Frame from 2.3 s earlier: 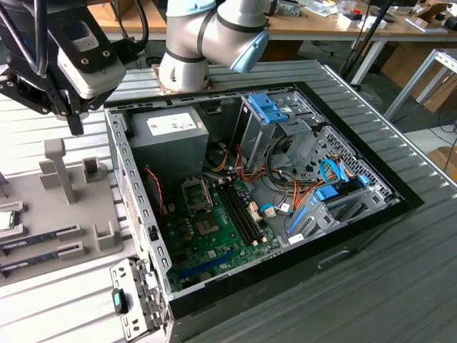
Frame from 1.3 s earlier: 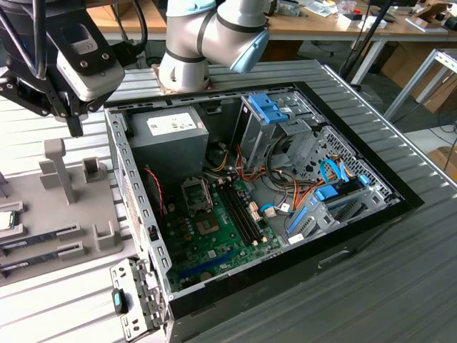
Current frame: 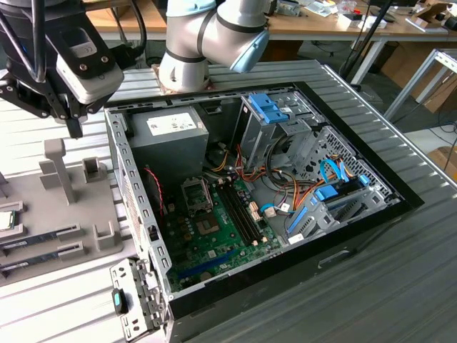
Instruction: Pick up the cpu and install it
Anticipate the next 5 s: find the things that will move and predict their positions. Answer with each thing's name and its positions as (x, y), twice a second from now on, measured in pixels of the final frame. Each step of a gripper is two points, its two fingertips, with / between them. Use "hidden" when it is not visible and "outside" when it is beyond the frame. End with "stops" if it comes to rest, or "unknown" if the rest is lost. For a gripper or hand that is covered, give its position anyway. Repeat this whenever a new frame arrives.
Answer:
gripper: (77, 135)/(77, 135) (77, 135)/(77, 136) (77, 136)/(77, 136) (77, 137)/(76, 137) (77, 138)/(76, 138) (76, 140)/(76, 140) (76, 141)/(76, 141) (76, 142)/(76, 142) (70, 147)/(69, 147) stops

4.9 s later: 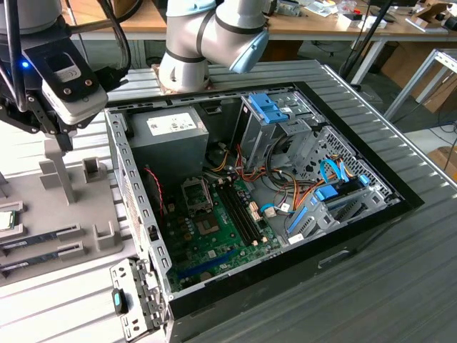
gripper: (68, 148)/(67, 148) (66, 149)/(66, 149) (66, 149)/(65, 149) (65, 150)/(64, 150) (64, 151)/(63, 151) (63, 151)/(62, 151) (62, 152)/(61, 152) (61, 152)/(60, 152) (60, 153)/(60, 153) stops

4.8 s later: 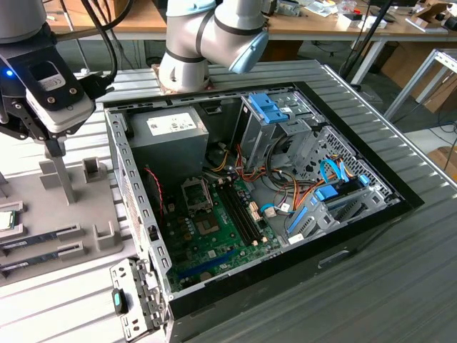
gripper: (58, 153)/(57, 153) (56, 154)/(56, 154) (55, 154)/(55, 154) (55, 155)/(54, 155) (54, 155)/(53, 155) (53, 155)/(53, 155) (53, 156)/(52, 156) (52, 156)/(51, 156) stops

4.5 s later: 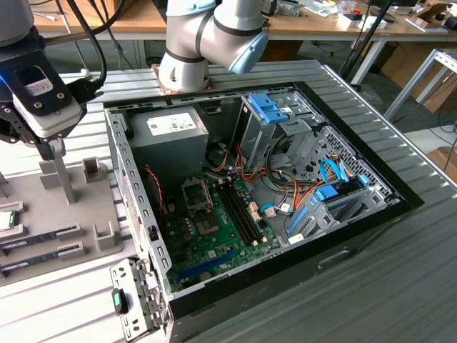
gripper: (49, 157)/(49, 157) (48, 157)/(48, 157) (47, 158)/(47, 158) (45, 159)/(44, 159) (44, 160)/(43, 160) (43, 161)/(43, 161) (43, 161)/(42, 161) (41, 159)/(41, 159) (40, 158)/(39, 158) (38, 157)/(38, 157) (35, 157)/(35, 157)

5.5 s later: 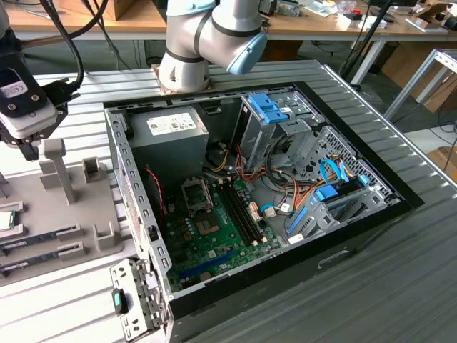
gripper: (32, 157)/(32, 157) (29, 158)/(29, 158) (27, 158)/(26, 159) (24, 159)/(24, 159) (21, 160)/(21, 160) (18, 160)/(18, 160) (17, 160)/(16, 160) (15, 159)/(15, 160) stops

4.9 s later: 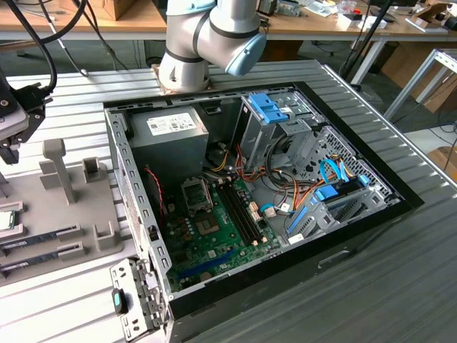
gripper: (13, 160)/(13, 161) (13, 161)/(12, 161) (11, 161)/(11, 161) (10, 161)/(10, 161) (9, 162)/(8, 162) (8, 162)/(8, 162) (7, 162)/(7, 162) (6, 162)/(6, 162) (5, 162)/(5, 162) stops

